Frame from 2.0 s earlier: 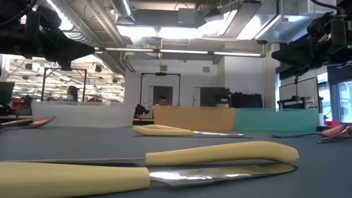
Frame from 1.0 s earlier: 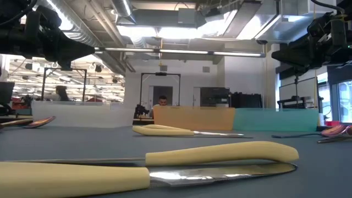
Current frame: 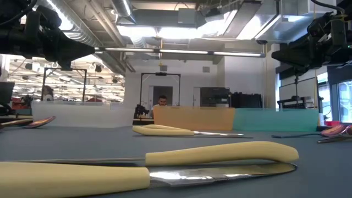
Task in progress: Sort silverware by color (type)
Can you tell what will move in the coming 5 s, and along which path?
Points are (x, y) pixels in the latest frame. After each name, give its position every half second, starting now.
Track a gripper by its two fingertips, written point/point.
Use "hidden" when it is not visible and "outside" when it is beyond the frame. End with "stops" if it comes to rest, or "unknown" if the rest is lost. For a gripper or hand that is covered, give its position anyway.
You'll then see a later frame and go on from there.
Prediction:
cream-handled knife: (188, 131) (188, 131) (188, 131) (188, 131) (188, 131) (187, 130) (185, 130) (184, 130) (183, 122) (185, 99) (191, 86)
robot's left gripper: (94, 50)/(94, 50) (94, 50)/(94, 50) (95, 43)/(95, 42) (97, 28)/(97, 28) (105, 38)/(105, 38) (106, 42)/(106, 40) (106, 41)/(106, 40) stops
robot's right gripper: (273, 56)/(273, 56) (273, 56)/(273, 56) (270, 45)/(270, 45) (246, 69)/(246, 69) (201, 87)/(201, 87) (178, 127)/(180, 127) (171, 123)/(173, 124) (172, 137)/(174, 136) (173, 136)/(173, 136) (175, 91)/(175, 91) (186, 89)/(187, 88)

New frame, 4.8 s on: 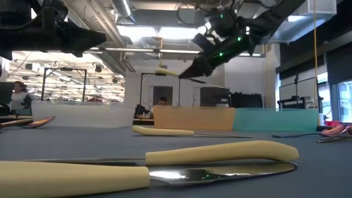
cream-handled knife: (189, 79) (194, 97) (197, 108) hidden hidden hidden hidden hidden hidden hidden hidden
cream-handled knife: (186, 134) (186, 134) (186, 134) (186, 134) (186, 134) (186, 134) (184, 133) (182, 133) (185, 128) (192, 85) (198, 85)
robot's right gripper: (181, 78)/(181, 78) (188, 103)/(189, 103) (189, 107)/(190, 106) (181, 81)/(181, 82) (172, 100)/(169, 101) (161, 133)/(161, 132) (160, 141)/(159, 139) (159, 140)/(159, 139) (163, 127)/(163, 126) (172, 82)/(172, 81) (183, 84)/(183, 83)

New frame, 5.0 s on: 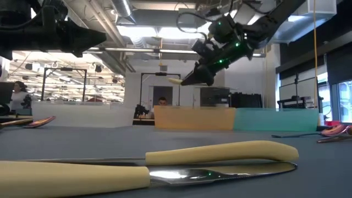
cream-handled knife: (168, 156) (168, 156) (168, 156) (167, 156) (165, 156) (159, 155) (156, 124) (168, 69) (183, 89) hidden hidden
robot's left gripper: (106, 38)/(106, 36) (106, 38)/(106, 36) (105, 34)/(103, 32) (97, 39)/(94, 36) (95, 38)/(92, 35) (95, 38)/(92, 35) (95, 39)/(92, 35) (105, 33)/(104, 31) (107, 51)/(106, 49) (108, 55)/(107, 53) (128, 48)/(127, 47)
robot's right gripper: (183, 84)/(183, 83) (179, 94)/(180, 93) (171, 73)/(172, 73) (182, 56)/(172, 66) (215, 115)/(191, 124) (200, 165)/(193, 161) (182, 123)/(179, 123) (175, 71)/(175, 71) (192, 83)/(192, 83) (193, 101)/(195, 100) (187, 78)/(186, 81)

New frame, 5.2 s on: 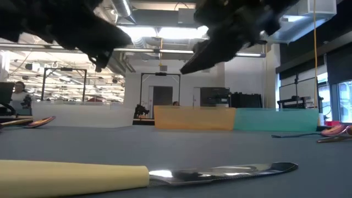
cream-handled knife: (127, 178) (127, 178) (127, 178) (133, 177) (132, 174) (155, 104) (173, 72) (182, 77) (193, 87) hidden hidden
robot's left gripper: (127, 37)/(126, 35) outside outside outside outside outside outside outside (109, 46)/(108, 46) (122, 56)/(122, 56) (111, 71)/(114, 70)
robot's right gripper: (190, 68)/(184, 72) (211, 14)/(186, 40) (36, 51)/(70, 75) outside/(66, 185) outside (119, 86)/(120, 87) (158, 71)/(158, 71) (170, 67)/(170, 66) (181, 89)/(182, 89) (185, 104)/(187, 103) (183, 74)/(181, 75)

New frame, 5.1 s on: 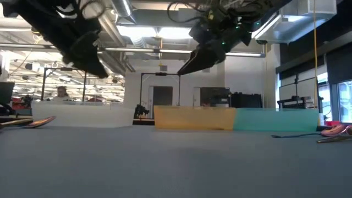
gold spoon: (10, 123) (10, 123) (10, 123) (10, 123) (26, 124) (41, 108) (64, 89) (82, 83) (76, 106) hidden hidden
iridescent purple spoon: (23, 125) (23, 125) (23, 125) (23, 125) (33, 125) stops
robot's left gripper: (104, 78)/(107, 77) (33, 103)/(39, 104) (6, 119)/(13, 122) outside/(1, 132) (4, 130)/(5, 131) (9, 123)/(9, 124) (61, 85)/(61, 85) (74, 85)/(74, 85) (77, 89)/(77, 90) (71, 91)/(71, 92) (38, 98)/(38, 99)
robot's right gripper: (182, 73)/(180, 74) (190, 84)/(185, 83) (189, 86)/(184, 85) (189, 85)/(183, 85) (188, 85)/(183, 84) (188, 85)/(183, 84) (188, 85)/(183, 84) (186, 83)/(181, 82) (186, 83)/(181, 83) stops

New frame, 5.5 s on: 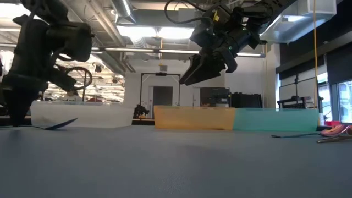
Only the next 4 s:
iridescent purple spoon: (34, 126) (35, 126) (88, 90) (137, 59) (149, 59) (151, 63) (152, 63) (155, 62) (157, 62)
robot's left gripper: (16, 124)/(15, 126) (14, 131)/(14, 131) (90, 91)/(90, 91) (144, 55)/(144, 56) (150, 66)/(150, 67) (151, 67)/(151, 67) (152, 67)/(152, 67) (152, 67)/(153, 67) (149, 71)/(151, 72)
robot's right gripper: (186, 83)/(181, 83) (186, 82)/(181, 82) (195, 72)/(190, 74) (183, 52)/(180, 56) (169, 31)/(170, 37) (161, 38)/(168, 44) (162, 39)/(165, 41) (164, 41)/(164, 41) (170, 37)/(170, 37)

